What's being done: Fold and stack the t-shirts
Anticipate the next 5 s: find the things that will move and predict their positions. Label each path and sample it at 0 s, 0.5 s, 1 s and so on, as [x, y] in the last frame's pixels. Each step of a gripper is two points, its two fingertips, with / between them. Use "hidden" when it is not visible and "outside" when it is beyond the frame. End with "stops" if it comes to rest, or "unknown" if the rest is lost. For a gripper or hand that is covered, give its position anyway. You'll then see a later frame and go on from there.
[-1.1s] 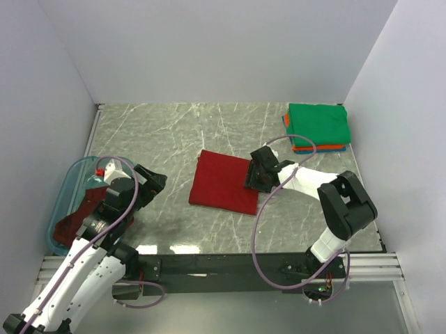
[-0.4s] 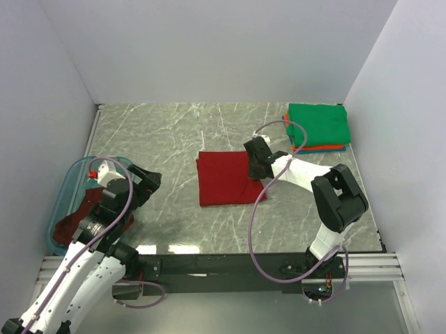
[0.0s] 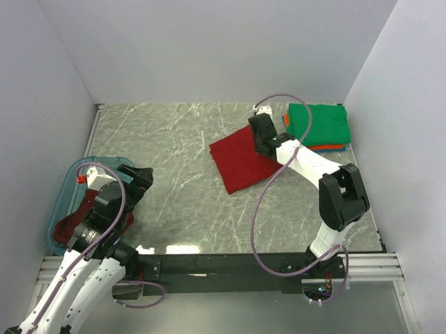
folded red t-shirt: [245, 159] [274, 140] [289, 125] [291, 109] [299, 112] [309, 113] [312, 117] [315, 120] stops
robot's left gripper: [136, 186]/[150, 169] [133, 185]/[147, 168] [130, 187]/[144, 169] [127, 189]/[140, 170] [127, 190]/[141, 171] [127, 191]/[141, 172] [127, 193]/[142, 174] [129, 190]/[144, 170] [132, 185]/[149, 167] [133, 183]/[150, 165] [131, 186]/[147, 167]
robot's right gripper: [264, 145]/[265, 145] [287, 121]/[288, 121] [301, 105]/[302, 105] [304, 89]/[304, 89] [314, 92]/[315, 92] [327, 95]/[327, 95] [335, 106]/[335, 106] [338, 112]/[343, 112] [335, 109]/[353, 113] [329, 90]/[351, 99] [303, 152]/[322, 163]

